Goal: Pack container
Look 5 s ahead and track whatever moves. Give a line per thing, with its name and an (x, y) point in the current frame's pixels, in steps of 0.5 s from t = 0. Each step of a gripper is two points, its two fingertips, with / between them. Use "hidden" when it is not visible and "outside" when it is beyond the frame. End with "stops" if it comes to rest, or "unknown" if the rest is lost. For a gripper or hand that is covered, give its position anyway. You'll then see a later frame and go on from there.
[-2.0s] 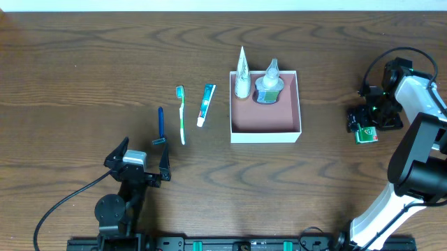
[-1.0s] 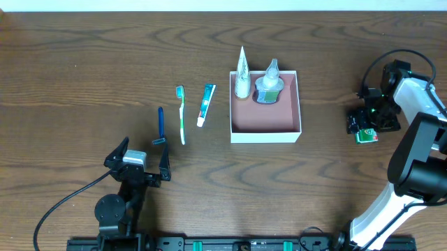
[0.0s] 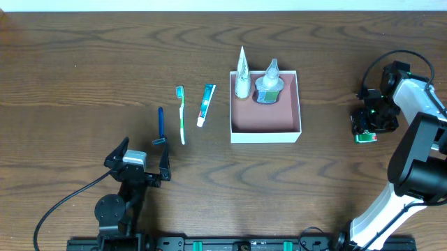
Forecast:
green and white soap box: (364, 128) (362, 121) (345, 116) (328, 112) (328, 112) (328, 112) (325, 113) (324, 112) (326, 105) (330, 96) (336, 83)
robot's right gripper: (355, 133)/(372, 132) (355, 122)/(372, 122) (353, 96)/(369, 95) (330, 65)/(347, 60) (335, 70)/(354, 64) (328, 103)/(346, 100) (316, 114)/(334, 111) (315, 116)/(330, 114) (315, 115)/(330, 113) (318, 107)/(333, 105) (329, 83)/(345, 81)

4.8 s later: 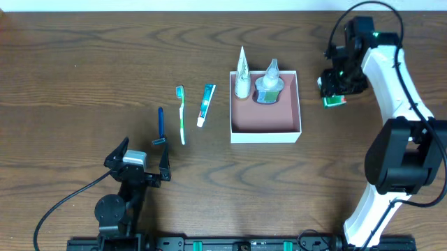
green and white soap box: (332, 91) (343, 73) (342, 70) (304, 75) (273, 90) (266, 100) (266, 113) (267, 115) (267, 115) (272, 120) (276, 122)
white leaf-patterned tube: (242, 75) (242, 75) (242, 75) (242, 75) (242, 75) (244, 76) (242, 84) stops
robot's right gripper: (323, 94)/(338, 92) (333, 76)/(350, 74) (332, 74)/(348, 71) (300, 81)/(311, 71) (270, 99)/(275, 85) (266, 109)/(270, 96) (265, 123)/(268, 110) (266, 123)/(269, 109) (266, 122)/(270, 109) (263, 125)/(267, 109) (265, 123)/(270, 105)

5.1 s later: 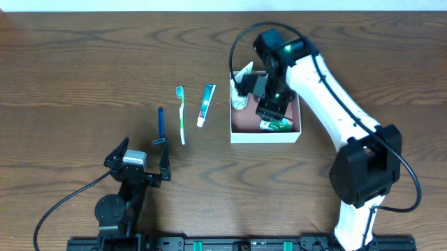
robot's left gripper: (129, 139)/(166, 144) (129, 139)/(166, 144) (129, 139)/(166, 144) (129, 139)/(166, 144) (129, 139)/(166, 144) (129, 139)/(166, 144) (131, 139)/(167, 144) (145, 144)/(181, 160) (140, 143)/(178, 159) (138, 122)/(172, 120) (133, 127)/(165, 119)
robot's right gripper: (265, 119)/(271, 100) (272, 86)/(294, 54) (350, 61)/(393, 59) (383, 52)/(423, 66) (399, 59)/(438, 79) stops

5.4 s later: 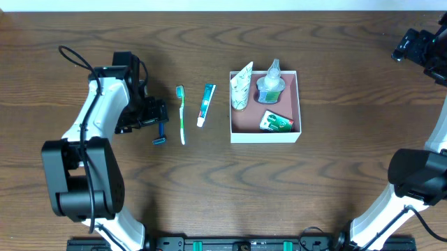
blue razor: (161, 127) (161, 127) (161, 127) (161, 127) (161, 127) (161, 127) (161, 127) (161, 127) (158, 130) (161, 134) (175, 106)
robot's left gripper: (132, 130)/(163, 122) (136, 136)/(166, 128) (141, 134)/(171, 127) (142, 131)/(172, 124) (141, 130)/(171, 123) (141, 130)/(171, 124) (141, 129)/(171, 122) (147, 127)/(165, 123) (156, 126)/(157, 126) (161, 131)/(162, 130) (175, 96)/(176, 96)

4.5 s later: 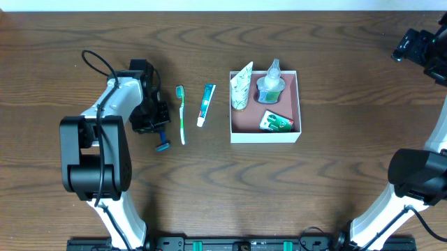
blue razor: (161, 134) (175, 106) (235, 98) (261, 101) (258, 111) (256, 119) stops
robot's left gripper: (161, 131)/(162, 130) (175, 96)/(176, 96) (240, 92)/(241, 93) (262, 97)/(263, 97) (258, 101)/(264, 104) (254, 92)/(265, 98) (188, 94)/(202, 97) (180, 99)/(192, 100) (189, 106)/(200, 108) (193, 105)/(205, 106) (193, 106)/(205, 107)

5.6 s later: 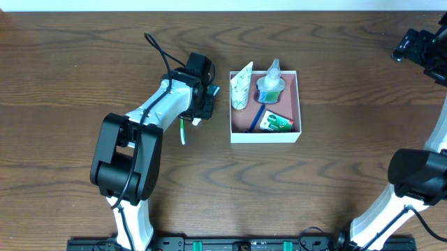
small toothpaste tube: (206, 105) (206, 105) (206, 105) (198, 90) (190, 76) (200, 67) (235, 68) (246, 96) (248, 119) stops
robot's left gripper: (194, 111)/(205, 112) (197, 112)/(208, 113) (197, 113)/(208, 115) (202, 114)/(204, 114) (197, 110)/(199, 110) (184, 74)/(187, 75) (228, 88)/(231, 89) (260, 106)/(263, 108) (260, 112)/(266, 116) (259, 106)/(267, 111) (164, 94)/(196, 100)

